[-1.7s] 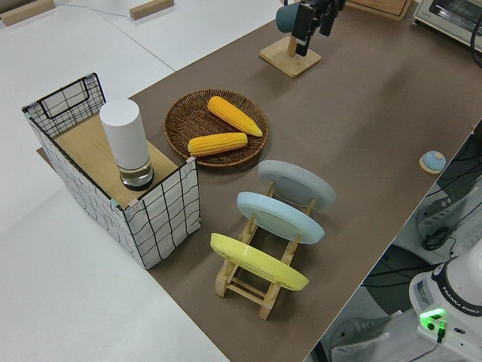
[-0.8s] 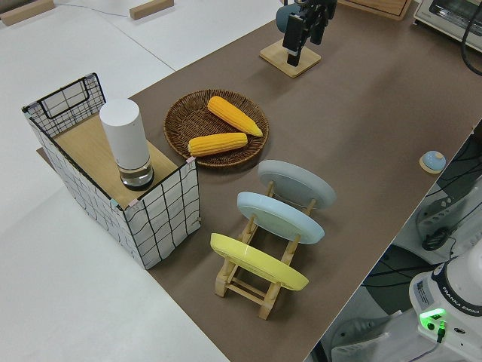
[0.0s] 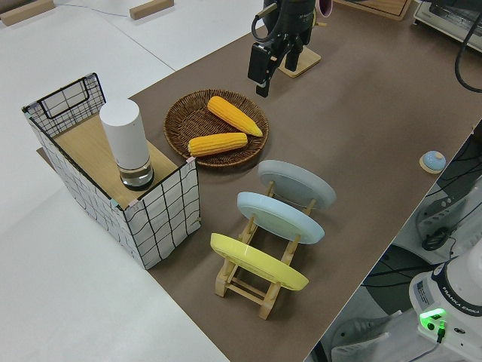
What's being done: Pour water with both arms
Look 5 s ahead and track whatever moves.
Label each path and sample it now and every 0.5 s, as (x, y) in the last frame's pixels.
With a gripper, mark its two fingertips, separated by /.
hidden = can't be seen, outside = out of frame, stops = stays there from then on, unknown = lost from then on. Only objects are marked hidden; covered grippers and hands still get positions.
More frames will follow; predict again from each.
robot's left gripper: (289, 71)/(263, 95) (278, 90)/(246, 114) (254, 115)/(217, 141) (226, 140)/(185, 169) (188, 129)/(144, 157) (169, 128)/(129, 159) (150, 127)/(111, 157) (149, 136)/(109, 164) (149, 138)/(111, 165) (140, 144)/(114, 163) (139, 144)/(114, 163)

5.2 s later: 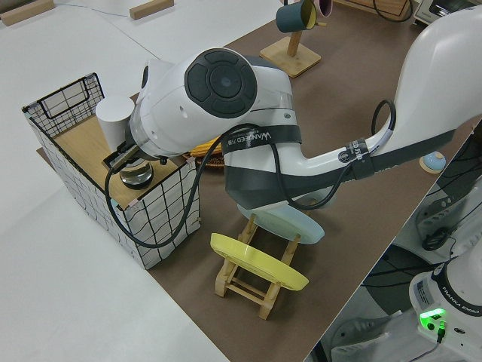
white bottle with clear base: (125, 142) (121, 133) (117, 124) (117, 122) (117, 120) (116, 112) (116, 103) (115, 98) stops
robot's left gripper: (140, 142)/(114, 161) (136, 133)/(110, 152) (132, 127)/(106, 147) (132, 127)/(106, 146) (130, 121)/(104, 141) (130, 114)/(103, 133) (132, 106)/(105, 126) (132, 103)/(105, 124) (133, 106)/(106, 127) (133, 104)/(106, 125) (134, 100)/(106, 120)

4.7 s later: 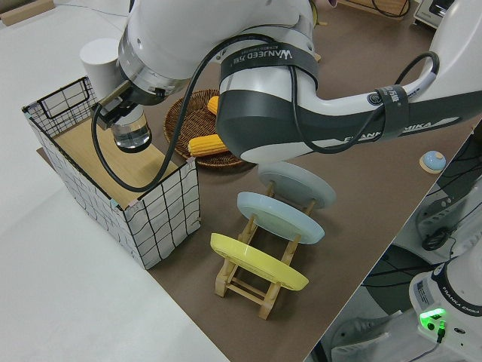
white bottle with clear base: (117, 95) (117, 94) (117, 94) (117, 93) (117, 93) (117, 93) (141, 71) (175, 58) (212, 54) (253, 55) (289, 64)
pink mug: (325, 0) (327, 0) (328, 0) hidden hidden hidden hidden hidden hidden hidden (358, 46)
robot's left gripper: (134, 100)/(106, 121) (134, 99)/(107, 120) (134, 98)/(107, 119) (134, 98)/(107, 119) (134, 98)/(107, 118) (134, 97)/(107, 118) (159, 72)/(135, 92) (199, 62)/(179, 80) (226, 64)/(208, 82) (267, 60)/(251, 77) (299, 68)/(284, 83)
robot's right gripper: outside outside outside outside outside outside outside outside outside (399, 11)/(398, 10) (381, 39)/(380, 39)

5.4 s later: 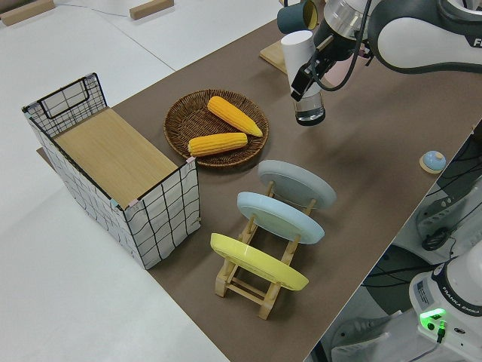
white bottle with clear base: (304, 78) (306, 84) (309, 90) (311, 95) (311, 96) (310, 98) (311, 99) (314, 101) (320, 104) (331, 103) (346, 105)
pink mug: (340, 67) (333, 86) (326, 104) (322, 116) (323, 116) stops
robot's left gripper: (311, 83)/(296, 97) (322, 89)/(306, 102) (319, 97)/(304, 110) (319, 100)/(304, 114) (319, 102)/(303, 115) (318, 102)/(303, 116) (318, 103)/(303, 117) (321, 106)/(306, 119) (327, 109)/(312, 121) (339, 109)/(323, 120) (354, 111)/(338, 121)
robot's right gripper: (364, 64)/(362, 63) (349, 88)/(348, 88) (339, 108)/(337, 107) (332, 115)/(330, 114) (337, 114)/(322, 108) (345, 112)/(317, 102) (343, 107)/(315, 95) (346, 101)/(318, 91) (353, 95)/(324, 89) (369, 51)/(346, 52) (391, 9)/(375, 18)

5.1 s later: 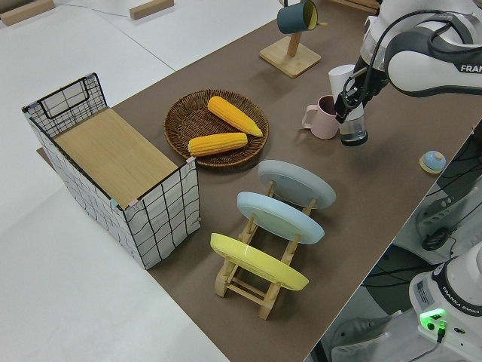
white bottle with clear base: (348, 106) (356, 111) (364, 117) (368, 120) (365, 118) (361, 118) stops
robot's left gripper: (356, 110)/(340, 121) (370, 111)/(354, 121) (378, 117)/(362, 126) (376, 125)/(360, 133) (370, 125)/(355, 134) stops
robot's right gripper: (393, 6)/(378, 16) outside outside outside outside outside stops

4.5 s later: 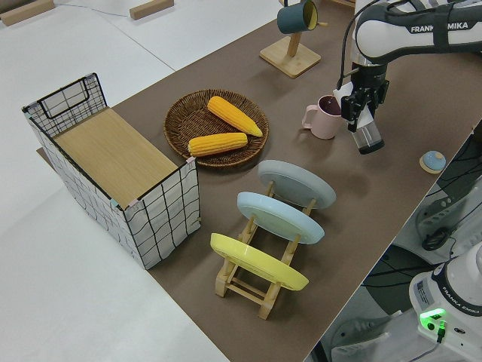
white bottle with clear base: (359, 118) (359, 118) (359, 118) (356, 118) (353, 118) (340, 112) (307, 96) (274, 80) (236, 71) (192, 68) (148, 66)
robot's left gripper: (367, 122)/(352, 131) (367, 122)/(352, 131) (368, 122)/(352, 131) (365, 118)/(350, 127) (368, 119)/(353, 129) (346, 121)/(332, 132) (313, 119)/(300, 132) (280, 96)/(267, 110) (243, 56)/(229, 71) (195, 40)/(176, 55) (161, 58)/(137, 75)

